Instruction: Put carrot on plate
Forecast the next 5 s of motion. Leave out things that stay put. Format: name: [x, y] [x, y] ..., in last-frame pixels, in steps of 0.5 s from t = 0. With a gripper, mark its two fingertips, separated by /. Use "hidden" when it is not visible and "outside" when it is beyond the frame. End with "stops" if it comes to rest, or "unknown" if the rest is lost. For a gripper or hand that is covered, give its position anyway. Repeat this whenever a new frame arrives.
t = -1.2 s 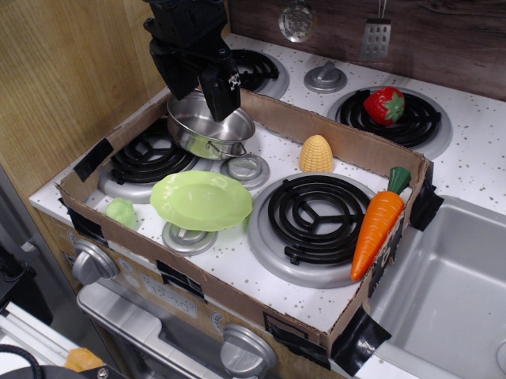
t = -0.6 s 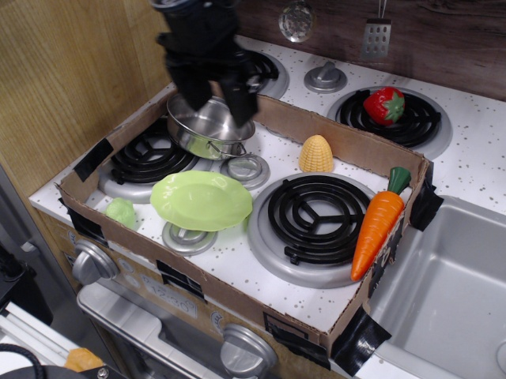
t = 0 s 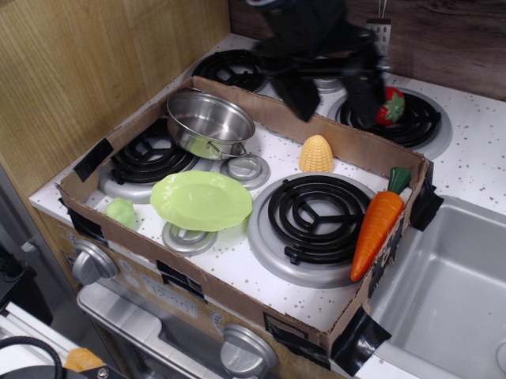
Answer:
orange toy carrot: [379, 223] [379, 223] [379, 223] [379, 225] [374, 224] [354, 207] [297, 161] [243, 175] [210, 186] [214, 192] [229, 193]
black robot gripper: [305, 119]/[367, 125] [338, 173]/[395, 180] [341, 195]/[392, 200] [352, 203]/[402, 212] [358, 203]/[408, 216] [346, 189]/[392, 203] [295, 148]/[334, 164] [246, 163]/[274, 184] [216, 177]/[238, 200] [209, 176]/[234, 202] [199, 134]/[236, 167]

